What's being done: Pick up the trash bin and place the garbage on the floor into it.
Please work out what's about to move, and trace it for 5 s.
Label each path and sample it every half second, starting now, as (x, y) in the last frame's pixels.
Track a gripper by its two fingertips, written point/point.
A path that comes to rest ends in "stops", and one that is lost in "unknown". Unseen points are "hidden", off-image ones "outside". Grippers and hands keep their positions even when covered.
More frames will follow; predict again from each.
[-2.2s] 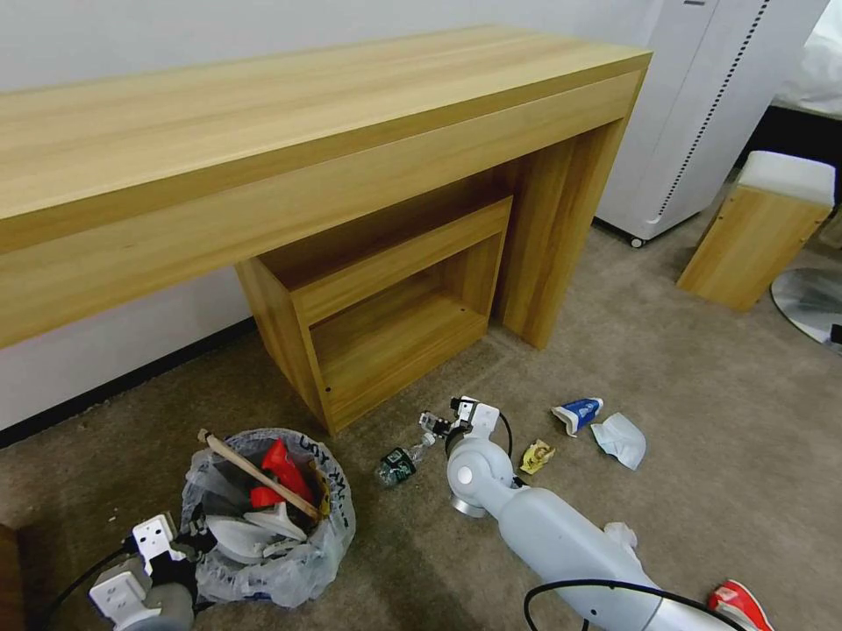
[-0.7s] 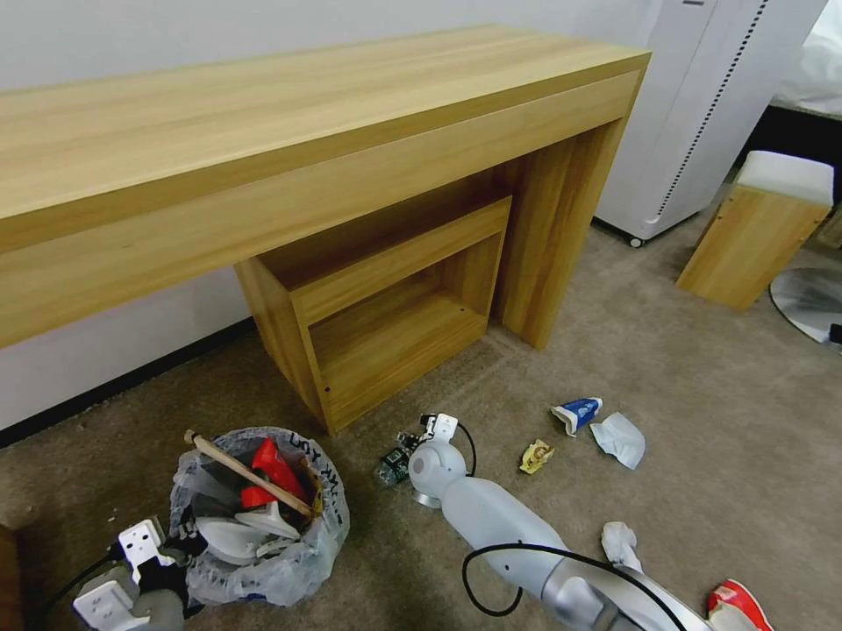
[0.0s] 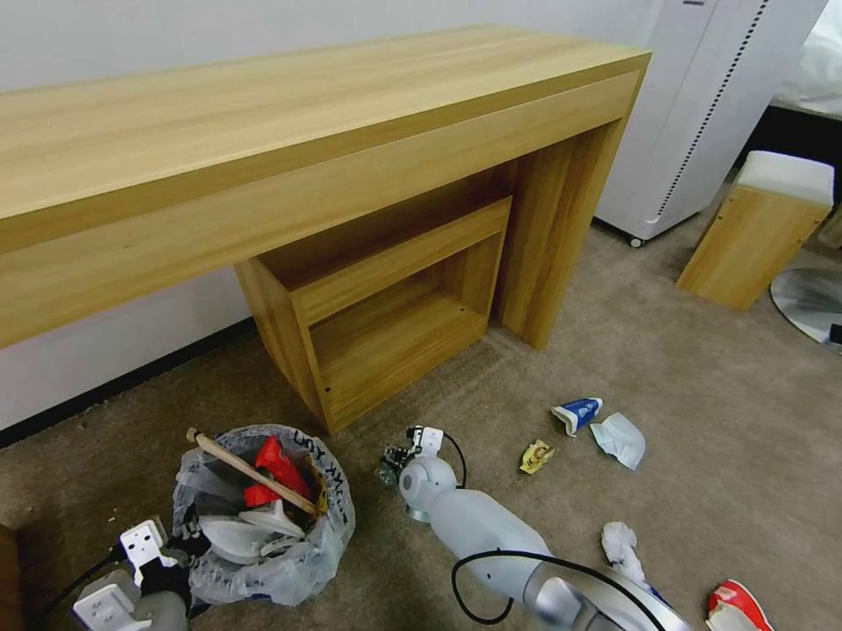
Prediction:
trash bin with plastic liner: (264, 515) (266, 515) (267, 516) (269, 518) (273, 522) stops
clear plastic bottle with green label: (403, 461) (404, 460) (414, 443) (405, 436) (367, 445) (330, 455) (308, 470) (308, 486) stops
robot's right gripper: (429, 455)/(393, 446) (427, 454)/(395, 449) (421, 455)/(407, 453) (446, 377)/(437, 378) (370, 325)/(359, 331) (302, 393)/(292, 405) (308, 442)/(299, 454) (306, 452)/(298, 465) (320, 435)/(290, 482) (373, 350)/(325, 388) (501, 281)/(448, 289)

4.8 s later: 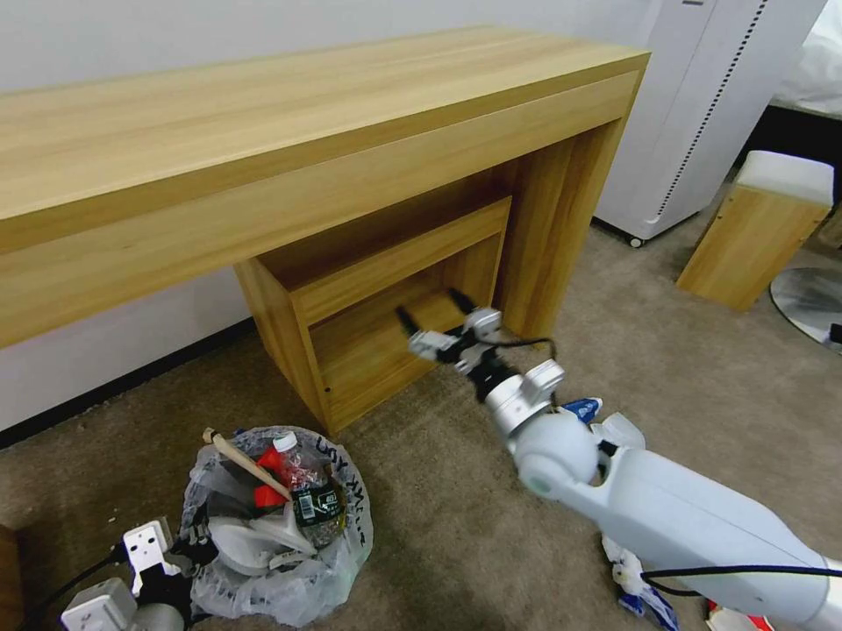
crumpled white and blue wrapper: (635, 577) (635, 577) (634, 577) (607, 556) (571, 532) (538, 514) (531, 510) (531, 510) (531, 510) (532, 509) (531, 498)
crushed red paper cup: (742, 618) (742, 618) (739, 617) (710, 590) (668, 554) (632, 524) (625, 518) stops
robot's right gripper: (453, 290)/(401, 308) (558, 277)/(504, 276) (669, 297)/(606, 288) (688, 307)/(622, 298) (688, 311)/(622, 302) (686, 313)/(620, 304) (683, 321)/(618, 312) (616, 433)/(563, 421) (568, 490)/(520, 495) (552, 502)/(512, 512) (538, 504)/(521, 509)

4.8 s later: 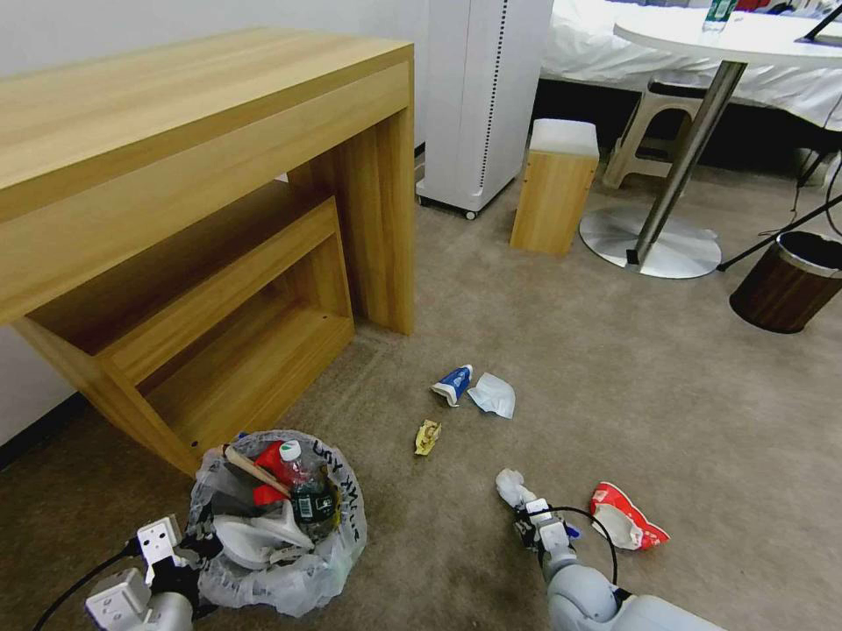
trash bin with plastic liner: (276, 523) (276, 526) (281, 527) (285, 537) (280, 550) (274, 546) (270, 536) stops
clear plastic bottle with green label: (308, 492) (308, 494) (313, 496) (318, 513) (316, 529) (311, 525) (309, 514) (308, 507) stops
crumpled white and blue wrapper: (533, 507) (528, 484) (455, 379) (367, 337) (315, 351) (268, 390) (233, 433) (243, 467) (253, 494) (262, 490) (268, 490)
robot's left gripper: (209, 508)/(210, 508) (208, 510)/(209, 510) (209, 510)/(210, 510) (218, 515)/(219, 515) (221, 528)/(221, 528) (217, 502)/(218, 502) (218, 489)/(218, 489) (214, 487)/(214, 487) (211, 488)/(211, 488) stops
robot's right gripper: (543, 504)/(518, 512) (532, 488)/(526, 490) (485, 360)/(484, 361) (363, 341)/(362, 341) (328, 363)/(328, 363) (301, 384)/(300, 385) (231, 458)/(231, 459) (241, 498)/(241, 499) (272, 502)/(271, 504) (294, 471)/(280, 501) (305, 439)/(273, 504)

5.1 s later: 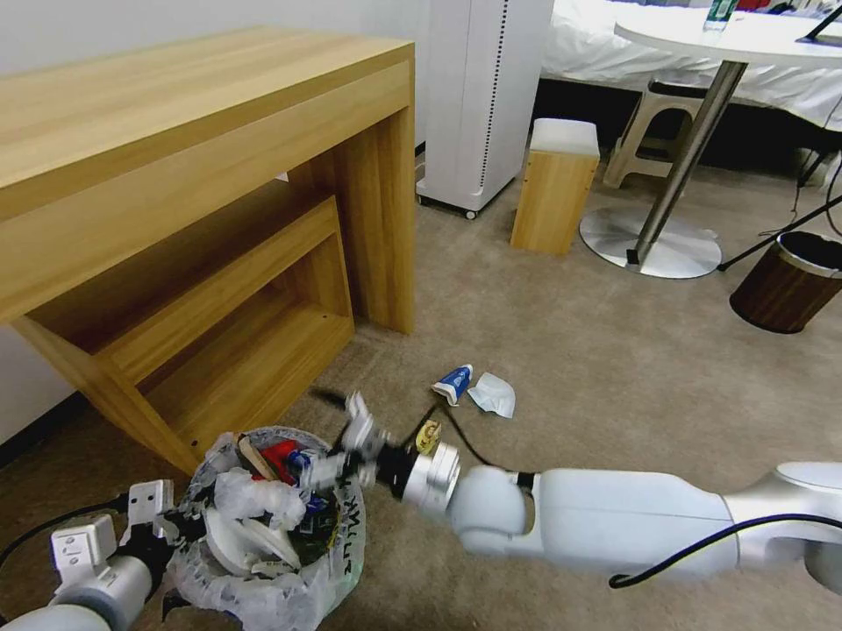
crushed red paper cup: hidden hidden hidden (625, 518) (625, 518) (625, 518) (625, 518) (626, 519) (627, 519) (556, 456) (439, 391)
robot's right gripper: (309, 412)/(271, 477) (485, 315)/(435, 312) (565, 438)/(514, 426) (601, 482)/(551, 495) (643, 526)/(599, 551) (648, 535)/(610, 560) (660, 512)/(623, 532) (639, 512)/(605, 530) (625, 522)/(614, 528) (560, 462)/(559, 462) (441, 397)/(441, 397)

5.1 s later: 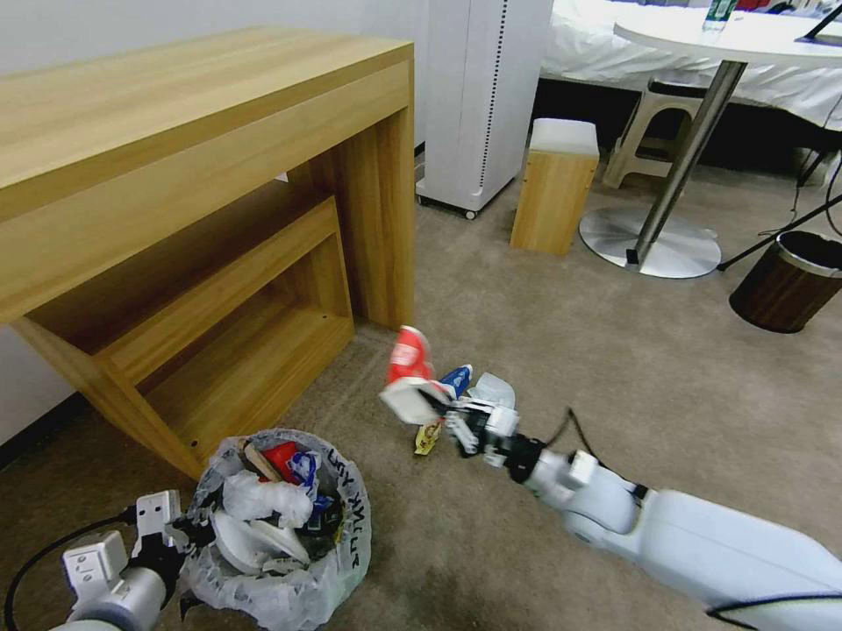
crushed red paper cup: (414, 379) (287, 401) (281, 432) (276, 464) (272, 478) (271, 467) (272, 458) (279, 470) (288, 498) (293, 511) (290, 515)
robot's right gripper: (423, 393)/(423, 393) (297, 414)/(297, 415) (269, 469)/(268, 469) (263, 495)/(263, 495) (291, 491)/(291, 491) (297, 457)/(281, 493) (321, 359)/(276, 410) (314, 416)/(276, 478) (316, 454)/(283, 524) (321, 475)/(290, 546) (289, 477)/(258, 554)

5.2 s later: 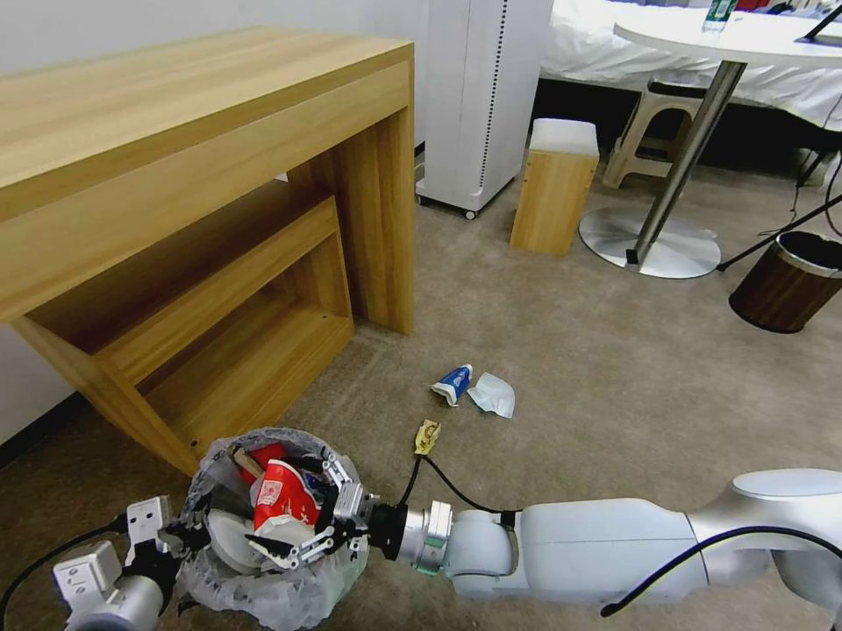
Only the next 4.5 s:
crushed red paper cup: (288, 515) (290, 516) (292, 517) (299, 514) (302, 517) (300, 521) (298, 522) (293, 523) (292, 524) (295, 531)
robot's right gripper: (286, 463)/(252, 540) (391, 312)/(340, 341) (568, 325)/(515, 323) (687, 343)/(624, 343) (667, 328)/(611, 332) (676, 343)/(617, 344) (703, 348)/(638, 342) (703, 347)/(637, 342) (697, 350)/(633, 347) (689, 350)/(626, 348)

